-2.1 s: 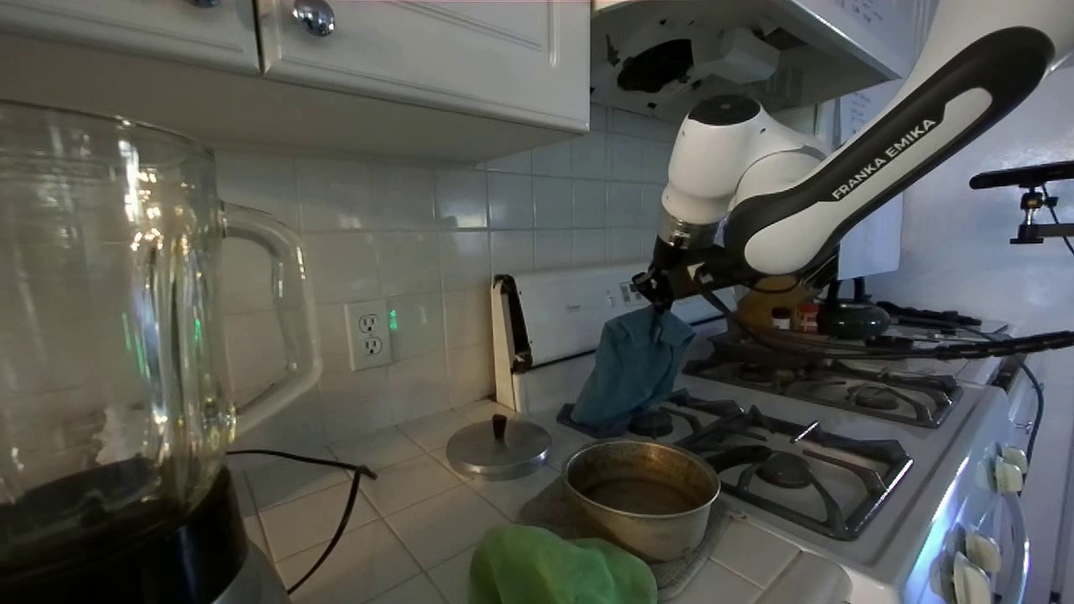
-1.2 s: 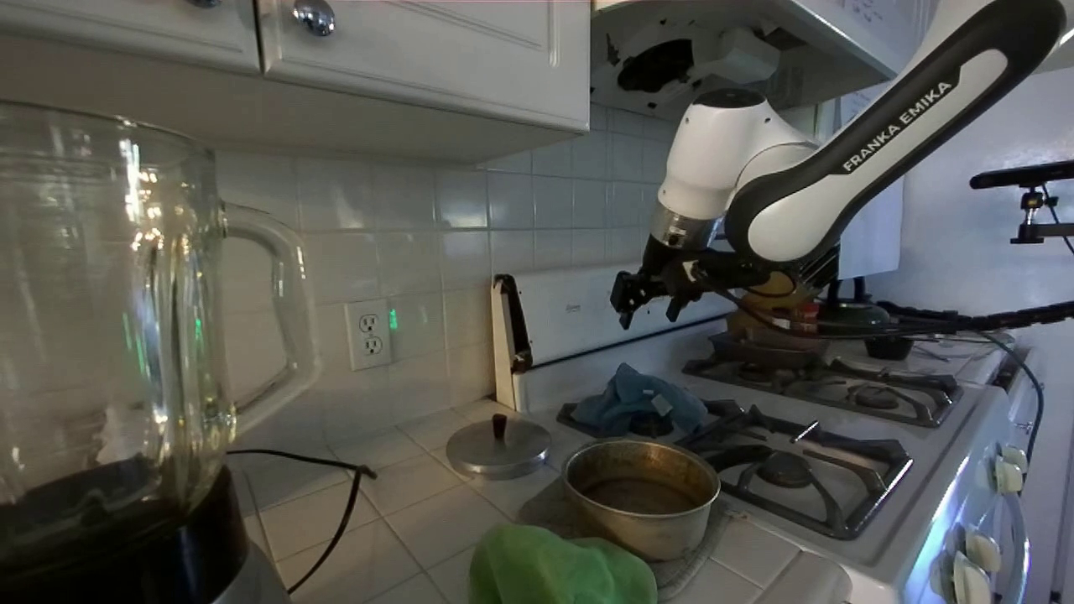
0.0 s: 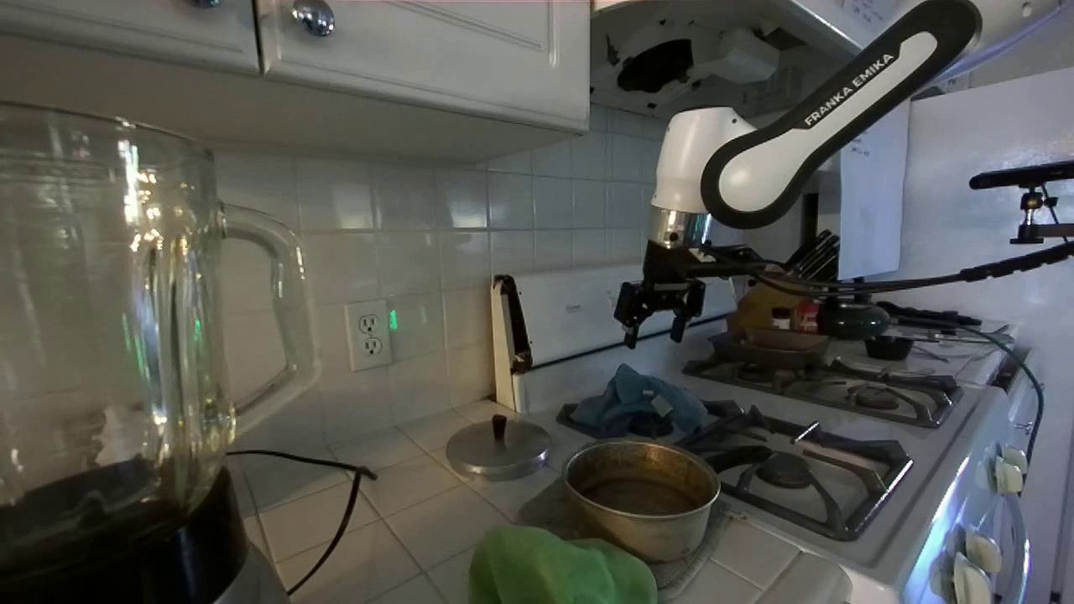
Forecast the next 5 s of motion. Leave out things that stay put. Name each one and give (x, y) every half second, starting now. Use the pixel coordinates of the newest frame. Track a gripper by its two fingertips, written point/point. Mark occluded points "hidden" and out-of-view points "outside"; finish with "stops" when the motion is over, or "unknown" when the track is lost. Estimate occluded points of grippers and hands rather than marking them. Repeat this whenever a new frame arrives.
blue cloth: (639, 403) (639, 403) (639, 403) (638, 408) (629, 406) (610, 400) (628, 384) (659, 389) (691, 403) stops
gripper: (674, 341)/(631, 347) (675, 348)/(638, 359) (670, 367)/(636, 380) (660, 388)/(630, 402) (637, 400)/(623, 404) (605, 383)/(602, 383) (617, 359)/(614, 359) (670, 381)/(668, 382) (706, 385)/(703, 387) (653, 383)/(650, 384) (694, 373)/(691, 374)

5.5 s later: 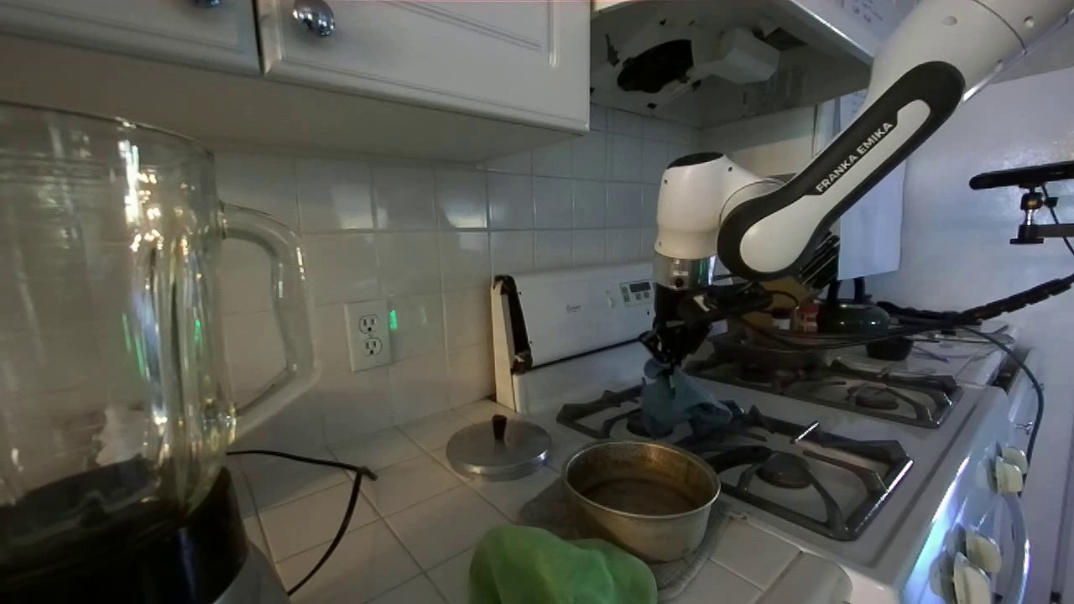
blue cloth: (680, 401) (664, 401) (675, 404) (652, 402) (641, 403) (633, 405) (625, 407) (638, 414) (667, 409) (688, 402) (679, 400)
gripper: (673, 376)/(670, 377) (661, 377)/(658, 377) (678, 377)/(674, 378) (635, 379)/(632, 379) (668, 374)/(665, 375) (648, 379)/(645, 380) (605, 401)/(603, 401) (631, 416)/(629, 417) (674, 390)/(671, 391) (714, 381)/(711, 383) (667, 375)/(664, 376)

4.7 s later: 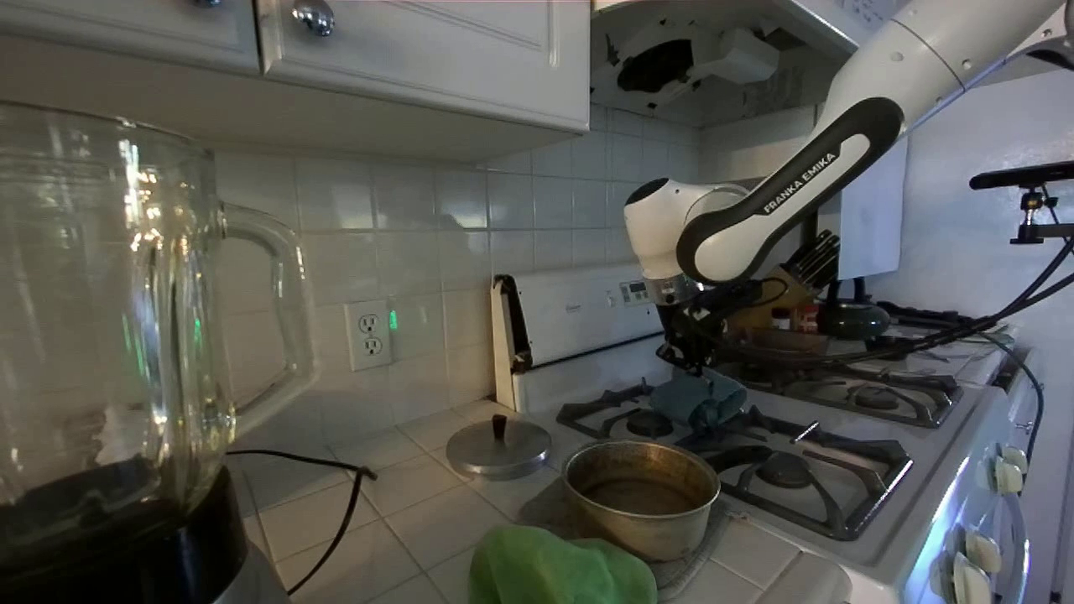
blue cloth: (696, 399) (664, 400) (631, 401) (644, 400) (658, 400) (667, 401) stops
gripper: (704, 377)/(701, 379) (635, 380)/(632, 381) (608, 391)/(605, 391) (654, 370)/(651, 371) (657, 365)/(639, 369) (647, 366)/(609, 373) (673, 356)/(629, 364) (708, 360)/(661, 373) (731, 350)/(680, 365) (761, 345)/(707, 362) (777, 340)/(721, 358)

